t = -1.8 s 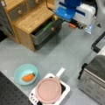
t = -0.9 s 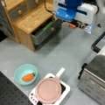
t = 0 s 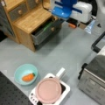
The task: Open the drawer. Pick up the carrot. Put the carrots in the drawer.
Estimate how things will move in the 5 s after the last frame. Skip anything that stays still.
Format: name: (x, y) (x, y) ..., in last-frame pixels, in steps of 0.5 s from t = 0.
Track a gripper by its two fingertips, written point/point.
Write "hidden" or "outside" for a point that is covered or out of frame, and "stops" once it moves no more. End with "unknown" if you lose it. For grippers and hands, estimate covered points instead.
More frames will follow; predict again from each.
gripper: (62, 20)/(76, 25) (61, 19)/(75, 25) (56, 19)/(69, 24) (49, 19)/(61, 24) (46, 20)/(58, 26) (44, 23)/(56, 28) (43, 24)/(55, 29) (42, 26)/(54, 31) (42, 27)/(53, 32) (42, 28)/(53, 33) (42, 31)/(54, 35)

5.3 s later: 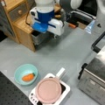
gray drawer with wooden knob: (46, 30) (46, 30) (46, 30) (47, 30) (49, 31) (50, 32) (52, 32) stops
gripper: (43, 32)/(54, 37) (42, 34)/(52, 39) (42, 35)/(52, 40) (45, 37)/(55, 43) (46, 38)/(57, 44) (50, 40)/(60, 46) (53, 41)/(63, 48) (53, 41)/(63, 48) (52, 40)/(62, 47) (50, 38)/(60, 45) (52, 34)/(63, 40)

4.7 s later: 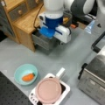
gripper: (50, 37)/(60, 44) (54, 32)/(64, 38) (53, 30)/(63, 37) (47, 33)/(56, 41) (41, 41)/(51, 50) (33, 47)/(43, 57) (29, 50)/(38, 60) (24, 55)/(33, 65) (21, 57)/(29, 67) (20, 59)/(28, 69) (19, 64)/(28, 74)

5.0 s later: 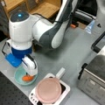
orange toy carrot: (29, 77) (29, 77) (28, 78) (28, 78) (28, 78) (28, 78) (28, 78) (28, 77) (27, 75) (25, 68) (25, 58)
gripper: (19, 64)/(28, 74) (19, 68)/(27, 78) (21, 71)/(29, 80) (22, 72)/(30, 81) (22, 72)/(31, 81) (23, 72)/(31, 81) (27, 74)/(33, 79) (28, 75)/(32, 78) (28, 75)/(32, 78) (25, 64)/(29, 68) (25, 56)/(29, 60)

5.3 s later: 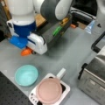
orange toy carrot: (27, 51) (32, 45) (39, 34) (48, 30) (50, 26) (48, 25) (47, 26) (46, 28) (47, 29) (47, 31) (47, 34)
gripper: (28, 50)/(33, 53) (32, 43)/(38, 45) (37, 32)/(44, 33) (45, 28)/(52, 28) (47, 24)/(53, 23) (46, 24)/(52, 22) (41, 25)/(47, 23) (43, 28)/(48, 25) (43, 30)/(48, 27) (43, 31)/(48, 28) (43, 35)/(47, 32)

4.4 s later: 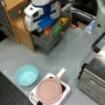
orange toy carrot: (47, 30) (47, 33) (47, 36) (47, 37) (47, 38) stops
gripper: (43, 30)/(48, 28) (43, 34)/(48, 31) (43, 37)/(47, 35) (43, 38)/(48, 35) (43, 38)/(48, 35) (42, 39)/(52, 33) (43, 33)/(54, 27) (46, 26)/(59, 21) (54, 18)/(68, 14) (58, 19)/(72, 17) (62, 21)/(77, 21)

